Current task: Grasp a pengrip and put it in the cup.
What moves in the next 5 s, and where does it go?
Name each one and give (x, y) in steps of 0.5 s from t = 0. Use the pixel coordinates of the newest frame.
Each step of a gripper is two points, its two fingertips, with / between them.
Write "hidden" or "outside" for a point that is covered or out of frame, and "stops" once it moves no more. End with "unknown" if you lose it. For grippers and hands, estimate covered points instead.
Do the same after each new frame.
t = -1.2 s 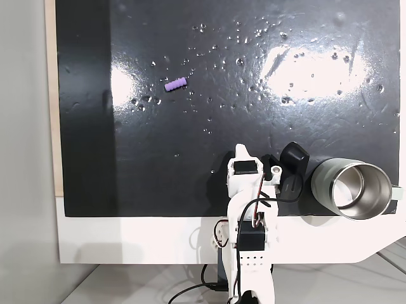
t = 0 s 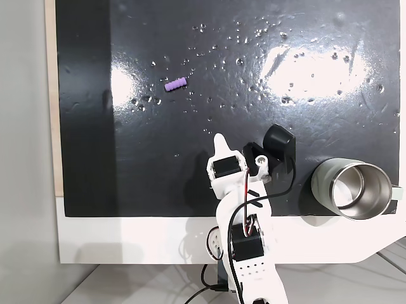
purple pen grip: (176, 84) (176, 84) (176, 84) hidden hidden hidden hidden (260, 126) (302, 162) hidden hidden
gripper: (221, 134)/(221, 134) (196, 113)/(196, 113) (181, 95)/(176, 80) (176, 99)/(170, 83) (182, 96)/(177, 81) (184, 92)/(183, 88) (196, 95)/(196, 94) (251, 120)/(251, 119) (314, 164)/(314, 163) (348, 206)/(348, 205) (391, 202)/(391, 201)

